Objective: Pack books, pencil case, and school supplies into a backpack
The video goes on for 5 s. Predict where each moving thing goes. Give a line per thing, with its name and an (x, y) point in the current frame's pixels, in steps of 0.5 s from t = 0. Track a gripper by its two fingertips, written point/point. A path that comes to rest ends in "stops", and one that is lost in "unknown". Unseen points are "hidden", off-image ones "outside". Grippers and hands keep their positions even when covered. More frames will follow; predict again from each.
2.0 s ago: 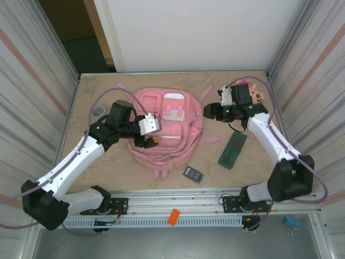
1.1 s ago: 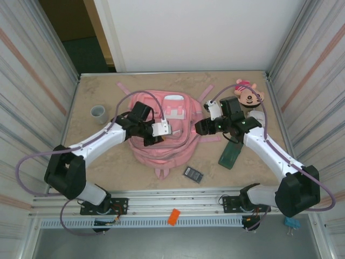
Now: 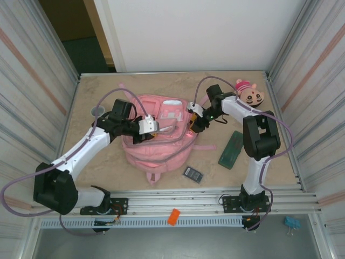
pink backpack: (160, 133) (161, 131) (161, 131) (161, 126) (162, 122) (163, 122) (164, 121) (165, 121) (164, 121) (162, 122) (161, 122)
robot's left gripper: (158, 133)/(158, 133) (159, 130)/(159, 130) (159, 129)/(159, 130) (158, 124)/(158, 125) (161, 117)/(162, 117) (166, 116)/(166, 117) (167, 114)/(168, 115) (169, 117)/(169, 118) (166, 117)/(170, 123) (166, 141)/(175, 145) (167, 139)/(177, 140)
robot's right gripper: (190, 129)/(191, 123) (190, 130)/(191, 126) (189, 123)/(189, 122) (190, 120)/(190, 120) (183, 126)/(183, 126) (178, 129)/(179, 129) (172, 127)/(177, 127) (182, 115)/(187, 120) (181, 118)/(182, 119) (179, 121)/(180, 121) (179, 121)/(180, 122)

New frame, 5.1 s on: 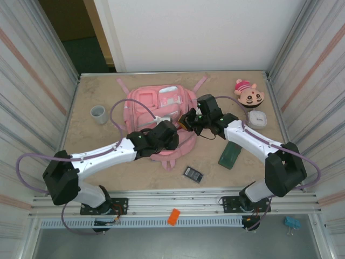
pink backpack: (161, 122) (165, 122) (169, 122) (171, 119) (174, 118) (175, 121) (177, 121) (176, 117) (175, 109) (175, 106) (175, 106)
robot's left gripper: (168, 138)/(176, 139) (169, 139)/(169, 139) (165, 139)/(165, 139) (171, 136)/(171, 136) (156, 129)/(156, 129) (147, 123)/(147, 123) (146, 116)/(146, 116) (137, 92)/(145, 91) (131, 116)/(140, 114) (130, 127)/(138, 125) (129, 126)/(138, 124)
robot's right gripper: (180, 121)/(180, 122) (187, 120)/(188, 121) (184, 112)/(189, 121) (177, 120)/(179, 123) (179, 107)/(179, 108) (183, 104)/(183, 104) (185, 100)/(185, 101) (179, 89)/(180, 90) (174, 95)/(179, 102) (213, 122)/(229, 133) (229, 142)/(247, 150)

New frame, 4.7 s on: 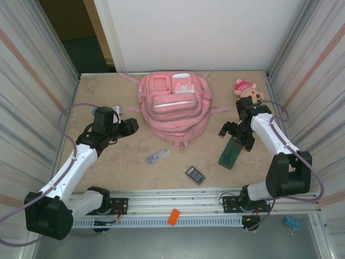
pink backpack: (175, 106) (175, 106) (175, 106) (175, 106) (175, 106) (175, 106) (175, 106) (176, 110) stops
dark green pencil case: (232, 150) (232, 150) (232, 148) (231, 145) (230, 129) (228, 129) (226, 129) (214, 125) (194, 116) (182, 113) (178, 112)
robot's left gripper: (129, 126)/(138, 124) (129, 126)/(138, 124) (130, 126)/(139, 124) (131, 120)/(140, 120) (155, 108)/(162, 116) (173, 106)/(177, 117) (178, 111)/(179, 111) (184, 103)/(184, 103) (184, 99)/(185, 99) (182, 96)/(182, 97) (181, 95)/(181, 95)
robot's right gripper: (224, 137)/(242, 147) (229, 143)/(246, 150) (227, 146)/(239, 150) (228, 138)/(240, 144) (228, 123)/(238, 131) (227, 122)/(235, 131) (226, 119)/(234, 129) (216, 115)/(221, 127) (192, 107)/(197, 120) (186, 99)/(192, 115) (192, 111)/(196, 119)

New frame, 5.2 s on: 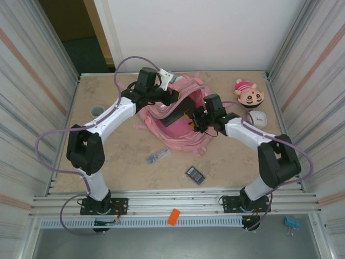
clear blue stationery packet: (158, 156) (158, 156) (158, 156) (158, 156) (158, 156) (158, 156) (158, 156) (159, 147) (201, 128) (219, 125) (220, 126)
robot's left gripper: (181, 94)/(181, 94) (179, 93)/(179, 93) (177, 94)/(178, 94) (174, 102)/(181, 106) (136, 108)/(147, 108) (110, 131)/(120, 126) (110, 134)/(120, 128) (112, 130)/(122, 125) (153, 110)/(163, 115) (183, 115)/(190, 127) (187, 120)/(187, 120)
robot's right gripper: (187, 115)/(190, 122) (173, 108)/(175, 112) (183, 108)/(187, 115) (187, 118)/(198, 119) (162, 153)/(166, 138) (159, 161)/(157, 146) (156, 161)/(155, 151) (154, 153)/(155, 146) (197, 120)/(203, 119) (221, 120)/(226, 124) (221, 120)/(225, 126)

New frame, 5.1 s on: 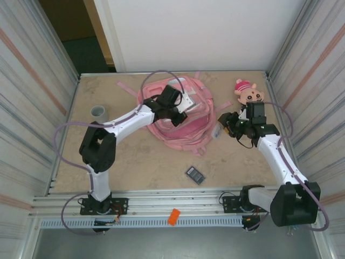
clear blue stationery packet: (220, 126) (195, 120) (182, 121) hidden hidden hidden hidden hidden hidden hidden hidden
robot's left gripper: (187, 116)/(187, 116) (186, 104)/(187, 104) (183, 103)/(184, 103) (173, 105)/(183, 110) (140, 114)/(152, 115) (135, 121)/(146, 122) (146, 121)/(154, 121) (153, 119)/(155, 119) (152, 119)/(153, 119) (153, 125)/(155, 125) (153, 127)/(154, 127)
robot's right gripper: (220, 120)/(224, 126) (194, 115)/(198, 122) (188, 110)/(192, 121) (207, 112)/(217, 118) (185, 145)/(192, 131) (192, 145)/(193, 138) (194, 138)/(194, 137) (194, 138)/(194, 137) (194, 136)/(194, 136) (194, 134)/(195, 133) (195, 133)/(196, 132)

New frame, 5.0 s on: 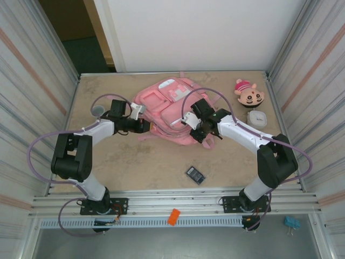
pink backpack: (175, 111) (175, 110) (180, 110) (182, 111) (179, 111) (177, 112) (183, 113) (182, 114) (179, 115) (176, 116) (174, 117)
robot's left gripper: (153, 127)/(154, 127) (163, 129)/(163, 129) (176, 130)/(176, 130) (176, 130)/(176, 131) (175, 130)/(176, 130) (185, 132)/(186, 133) (177, 115)/(184, 128) (185, 119)/(189, 134) (188, 125)/(188, 126) (180, 128)/(180, 128) (182, 127)/(182, 128)
robot's right gripper: (195, 133)/(196, 132) (195, 130)/(195, 130) (195, 121)/(206, 116) (202, 115)/(207, 125) (196, 113)/(196, 114) (189, 112)/(189, 113) (196, 108)/(197, 109) (195, 109)/(195, 110) (195, 109)/(196, 114) (195, 123)/(200, 125) (185, 134)/(192, 130)

